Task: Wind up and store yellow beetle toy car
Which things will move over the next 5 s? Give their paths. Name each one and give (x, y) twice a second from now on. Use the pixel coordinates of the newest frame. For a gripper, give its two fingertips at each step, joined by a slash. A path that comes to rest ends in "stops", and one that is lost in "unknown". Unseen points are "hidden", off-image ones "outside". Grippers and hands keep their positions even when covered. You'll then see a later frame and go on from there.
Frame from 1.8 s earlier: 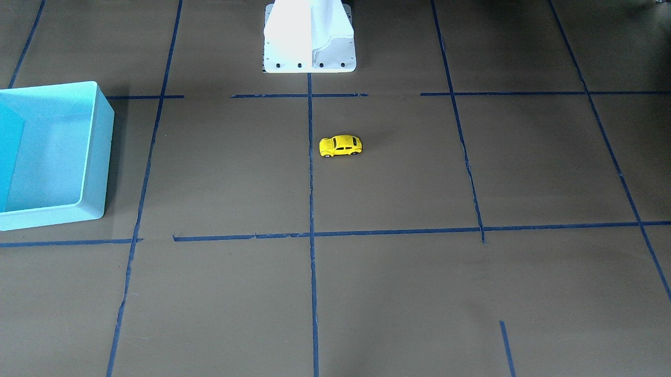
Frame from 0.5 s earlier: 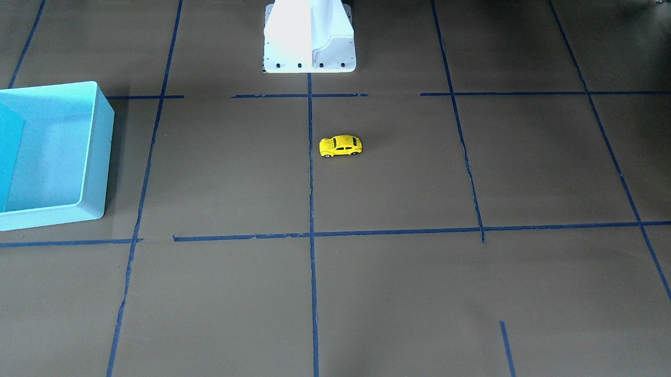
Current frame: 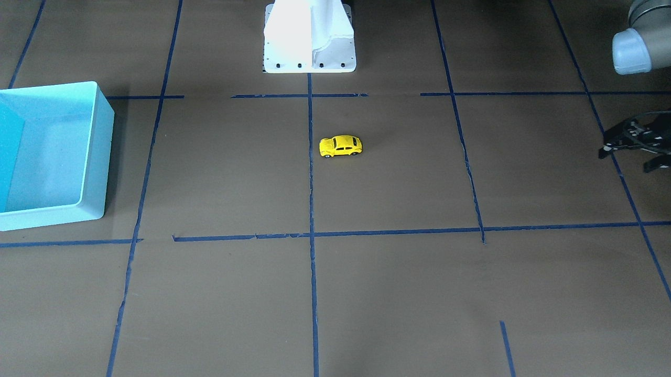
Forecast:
robot's left gripper: (632, 154)/(592, 143) (529, 165)/(494, 143) (444, 159)/(416, 131) (365, 143)/(345, 112) (322, 127)/(305, 95) (326, 142)/(320, 110) (331, 158)/(327, 127) (327, 161)/(323, 132) (329, 162)/(325, 134) (329, 159)/(328, 143) (323, 164)/(321, 148)

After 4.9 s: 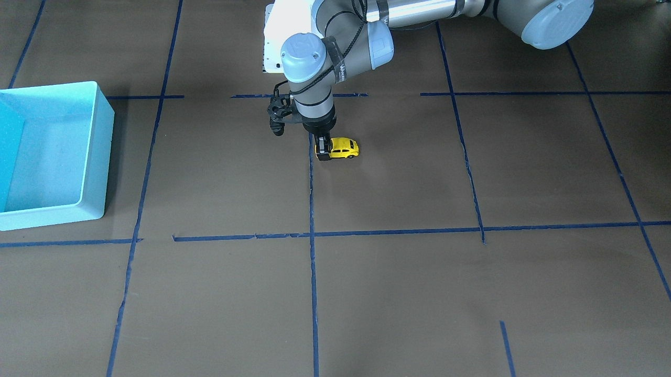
yellow beetle toy car: (338, 149) (327, 156) (317, 164) (310, 169) (308, 172) (309, 172) (311, 173) (317, 172) (331, 170) (346, 167) (353, 164)
robot's left gripper: (326, 161)/(324, 145) (316, 176)/(314, 160) (306, 182)/(304, 165) (298, 182)/(298, 165) (299, 185)/(298, 167) (299, 185)/(298, 168) (300, 185)/(299, 168) (307, 185)/(306, 168) (319, 183)/(318, 166) (333, 180)/(331, 164) (352, 174)/(350, 158)

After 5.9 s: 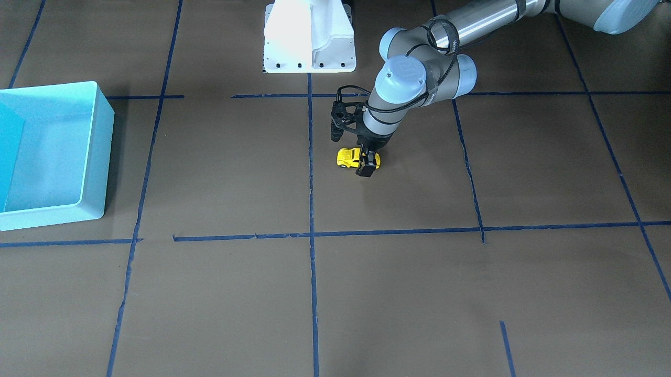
yellow beetle toy car: (359, 158) (249, 145) (139, 131) stops
robot's left gripper: (359, 173)/(358, 147) (361, 176)/(360, 146) (361, 176)/(360, 146) (366, 178)/(364, 147) (407, 186)/(397, 154) (482, 208)/(459, 175) (575, 208)/(540, 180) (652, 161)/(611, 150) outside/(649, 140) outside outside
robot's right gripper: outside outside outside outside outside outside outside (57, 105)/(17, 132) (93, 103)/(73, 135) (120, 106)/(114, 136) (131, 117)/(131, 146)

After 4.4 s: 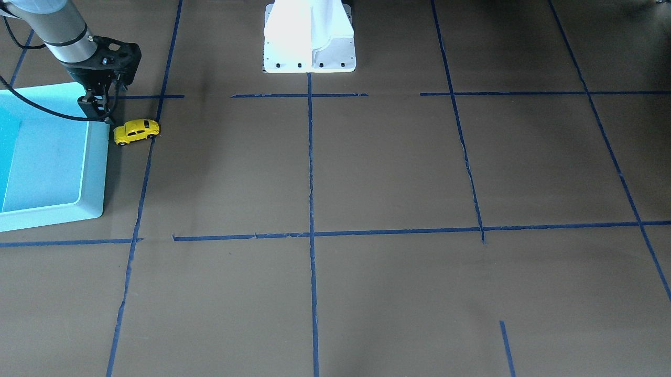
yellow beetle toy car: (137, 131) (137, 131) (137, 131) (137, 131) (137, 131) (137, 129) (137, 125) (137, 122) (83, 112) (46, 118) (32, 135)
robot's left gripper: outside outside outside outside/(670, 111) stops
robot's right gripper: (116, 103)/(107, 134) (129, 115)/(127, 144) (128, 120)/(131, 149) (122, 126)/(127, 153) (123, 127)/(128, 154) (124, 130)/(128, 156) (126, 137)/(129, 150) (128, 127)/(130, 141) (77, 113)/(75, 128) (26, 125)/(24, 140) (17, 142)/(14, 158)

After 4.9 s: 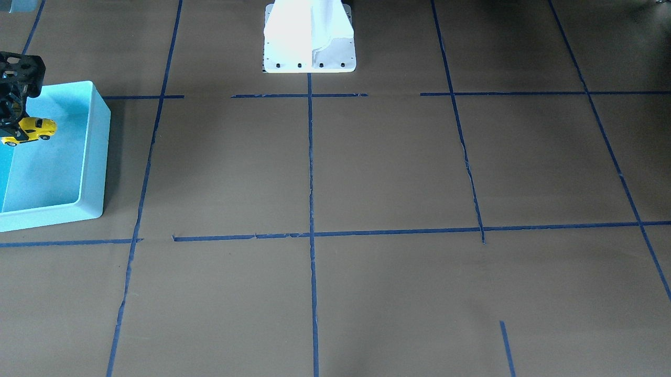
yellow beetle toy car: (29, 131) (40, 146) (48, 154) (53, 159) (56, 161) (58, 164) stops
robot's right gripper: (18, 139)/(16, 154) (26, 155)/(24, 170) (37, 162)/(36, 177) (43, 167)/(42, 183) (45, 168)/(43, 184) (46, 165)/(43, 185) (42, 138)/(37, 170) outside outside outside outside

